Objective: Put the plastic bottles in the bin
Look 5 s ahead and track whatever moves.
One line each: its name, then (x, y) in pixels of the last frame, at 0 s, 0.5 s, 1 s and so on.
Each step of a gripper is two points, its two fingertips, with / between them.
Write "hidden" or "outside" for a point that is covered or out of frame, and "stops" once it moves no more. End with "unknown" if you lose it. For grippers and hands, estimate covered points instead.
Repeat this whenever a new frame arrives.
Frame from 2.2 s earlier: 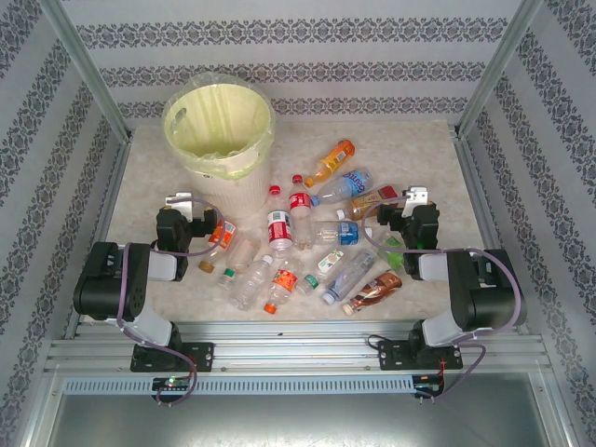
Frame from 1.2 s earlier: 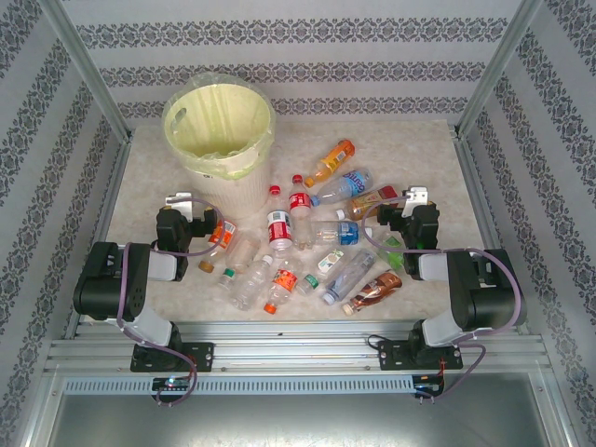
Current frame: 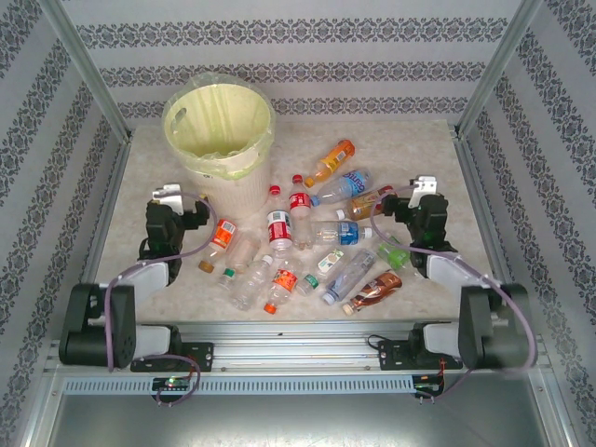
brown coffee bottle: (373, 291) (373, 291) (373, 291) (373, 291) (373, 291) (373, 291) (369, 285) (358, 271) (347, 256) (338, 247) (332, 245)
robot's left gripper: (167, 198)/(200, 197) (189, 191)/(223, 189) (202, 237)/(231, 238) (216, 241)/(242, 246) (222, 243)/(246, 249) (224, 244)/(247, 251) (224, 244)/(248, 251) (225, 245)/(249, 252) (244, 251)/(266, 255) (302, 256)/(324, 264) (323, 252)/(338, 259)
robot's right gripper: (391, 191)/(424, 193) (389, 189)/(424, 197) (393, 240)/(428, 254) (391, 274)/(421, 292) (379, 276)/(403, 295) (376, 275)/(396, 293) (379, 275)/(395, 290) (383, 272)/(396, 283) (368, 241)/(381, 248) (330, 227)/(343, 230) (328, 227)/(340, 230)

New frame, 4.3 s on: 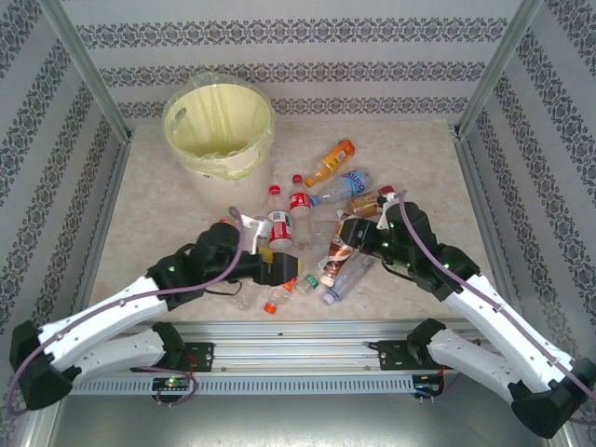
brown coffee bottle: (341, 248) (335, 246) (328, 244) (313, 229) (264, 165) (234, 127) (234, 130) (233, 133) hidden hidden hidden
robot's left gripper: (278, 257)/(301, 264) (317, 251)/(336, 258) (326, 253)/(337, 257) (316, 244)/(324, 246) (270, 174)/(281, 174) (215, 128)/(228, 127) (208, 117)/(222, 118) (219, 139)/(231, 141) (219, 148)/(238, 151) (208, 123)/(242, 126) (192, 119)/(230, 122)
robot's right gripper: (343, 228)/(356, 232) (328, 227)/(341, 230) (328, 226)/(341, 229) (329, 224)/(351, 229) (346, 211)/(369, 211) (348, 218)/(371, 214) (347, 223)/(372, 217) (345, 226)/(371, 221) (346, 232)/(372, 227) (354, 227)/(383, 230) (360, 223)/(390, 224)

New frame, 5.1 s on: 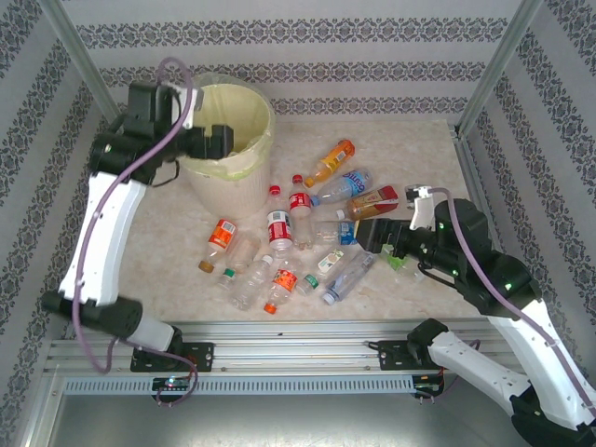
orange-label bottle with gold cap: (218, 244) (218, 244) (218, 244) (218, 244) (218, 244) (217, 245) (212, 233) (199, 203) (187, 174) (199, 150) (217, 129)
robot's left gripper: (189, 133)/(227, 137) (182, 219)/(218, 220) (192, 250)/(223, 248) (198, 247)/(225, 244) (203, 247)/(227, 244) (206, 249)/(227, 246) (204, 247)/(222, 244) (184, 240)/(203, 236) (172, 191)/(192, 187) (188, 131)/(209, 128) (208, 110)/(227, 108)
robot's right gripper: (357, 224)/(385, 225) (343, 234)/(370, 232) (338, 243)/(364, 241) (337, 245)/(363, 242) (336, 245)/(362, 243) (336, 246)/(362, 244) (336, 246)/(362, 244) (335, 245)/(361, 242) (338, 236)/(360, 232) (358, 212)/(377, 201) (364, 206)/(386, 196)

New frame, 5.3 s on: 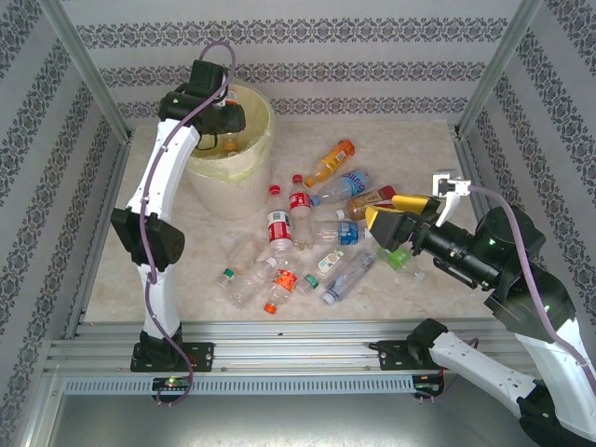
green-label clear bottle: (398, 255) (398, 255) (398, 255) (398, 255) (398, 255) (398, 255) (398, 257) (395, 261) (392, 270) (390, 274) (389, 275)
robot's left gripper: (218, 123)/(236, 121) (219, 139)/(240, 137) (211, 128)/(245, 124) (212, 136)/(247, 135) (235, 216)/(263, 223) (273, 242)/(295, 252) (287, 244)/(309, 254) (290, 244)/(313, 253) stops
robot's right gripper: (367, 209)/(391, 200) (370, 213)/(397, 208) (369, 229)/(401, 230) (371, 240)/(406, 247) (383, 247)/(415, 262) (387, 245)/(420, 258) (383, 242)/(415, 252) (379, 247)/(410, 257) (381, 253)/(409, 262) (381, 262)/(409, 272) (380, 264)/(407, 275)

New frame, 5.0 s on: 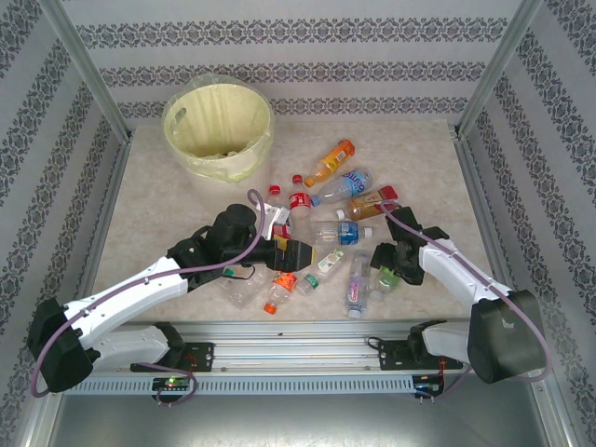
green-label clear bottle: (389, 275) (389, 274) (387, 257) (376, 242) (355, 236) (344, 230) (330, 212) (316, 194) (271, 145) (240, 121) (233, 128)
robot's left gripper: (292, 245)/(315, 254) (295, 249)/(318, 258) (302, 252)/(324, 261) (318, 250)/(340, 257) (336, 242)/(357, 250) (341, 242)/(357, 247) (344, 242)/(356, 245) (324, 223)/(337, 226) (260, 150)/(275, 150) (224, 121)/(241, 117) (220, 136)/(237, 134)
robot's right gripper: (380, 264)/(407, 275) (385, 258)/(408, 269) (386, 251)/(402, 259) (375, 218)/(390, 225) (352, 215)/(366, 220) (345, 218)/(359, 223) (343, 214)/(366, 223) (354, 209)/(380, 212) (366, 201)/(392, 194) stops

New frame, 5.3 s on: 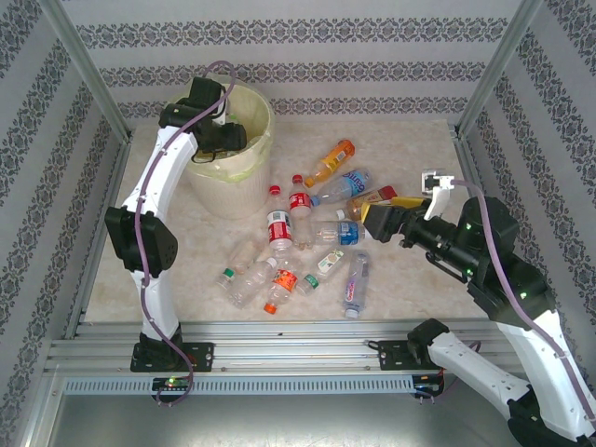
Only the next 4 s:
pale blue water bottle: (357, 283) (357, 283) (357, 283) (357, 283) (357, 283) (357, 284) (358, 278) (359, 269) (359, 263)
robot's left gripper: (220, 145)/(239, 143) (215, 144)/(248, 141) (210, 124)/(244, 120) (214, 155)/(243, 156) (251, 203)/(272, 214) (287, 237)/(309, 248) (304, 247)/(328, 257) (309, 252)/(332, 260) (329, 262)/(353, 271)
robot's right gripper: (363, 205)/(390, 201) (361, 222)/(389, 222) (363, 246)/(391, 252) (364, 266)/(388, 274) (351, 265)/(375, 274) (351, 268)/(373, 277) (352, 267)/(370, 275) (358, 257)/(372, 263) (354, 236)/(366, 241)

